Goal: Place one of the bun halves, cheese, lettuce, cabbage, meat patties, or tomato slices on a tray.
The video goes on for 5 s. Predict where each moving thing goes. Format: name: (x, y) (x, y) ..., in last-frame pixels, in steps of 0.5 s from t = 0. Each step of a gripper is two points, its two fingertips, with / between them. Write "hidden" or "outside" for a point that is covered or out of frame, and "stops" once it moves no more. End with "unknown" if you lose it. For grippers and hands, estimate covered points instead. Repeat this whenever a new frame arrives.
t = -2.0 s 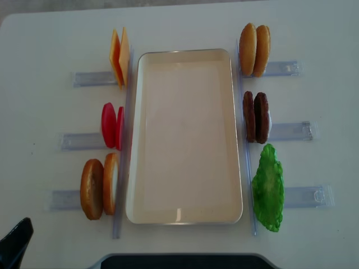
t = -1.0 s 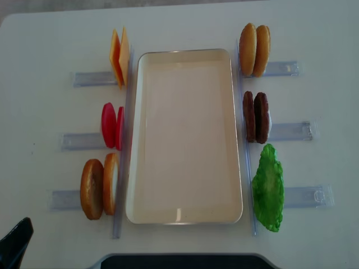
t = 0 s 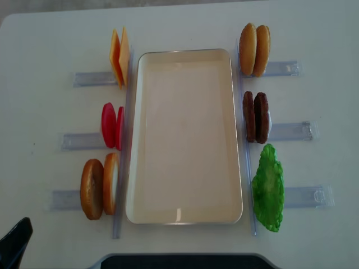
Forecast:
robot's left gripper: outside/(35, 207) outside/(33, 217) outside/(11, 176) outside/(34, 164) (24, 176)/(62, 166) (53, 188)/(92, 177) (80, 186)/(117, 176) (89, 183)/(125, 173) (96, 182)/(131, 173) (96, 184)/(130, 176) (100, 187)/(128, 181)

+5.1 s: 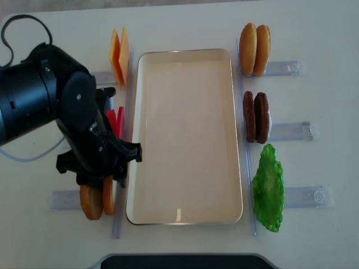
bun half with white cut face: (111, 184) (112, 184) (109, 185) (98, 176) (96, 158) (137, 146) (172, 147) (188, 149) (187, 151) stops
robot's left gripper: (100, 188)/(125, 183) (104, 186)/(116, 184) (101, 188)/(110, 187) (92, 177)/(101, 175) (77, 167)/(86, 166) (136, 148)/(144, 146) (173, 152)/(180, 151) (191, 146)/(197, 144) (188, 154)/(193, 152) (192, 156)/(197, 153) (189, 153)/(194, 151)

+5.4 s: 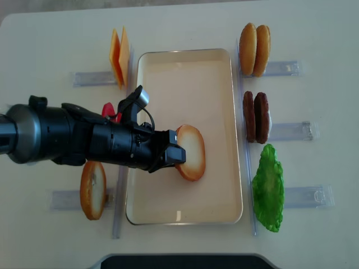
bun half with white cut face: (190, 152) (190, 152) (190, 152) (190, 152) (189, 152) (186, 156) (185, 160) (183, 164) stops
robot's left gripper: (188, 157)/(193, 154) (189, 157)/(194, 154) (189, 157)/(194, 154) (188, 157)/(193, 154) (184, 157)/(194, 152) (178, 165)/(197, 155) (175, 173)/(199, 159) (172, 182)/(197, 168) (173, 184)/(199, 170) (172, 163)/(199, 153) (111, 124)/(146, 123)

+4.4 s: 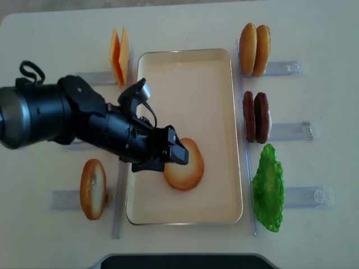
robot's left gripper: (174, 168)/(201, 157) (120, 128)/(153, 126) (74, 107)/(110, 107) (23, 110)/(59, 107) (5, 115)/(41, 111) outside/(20, 93) outside outside outside/(15, 205) outside/(31, 208) outside/(29, 206)

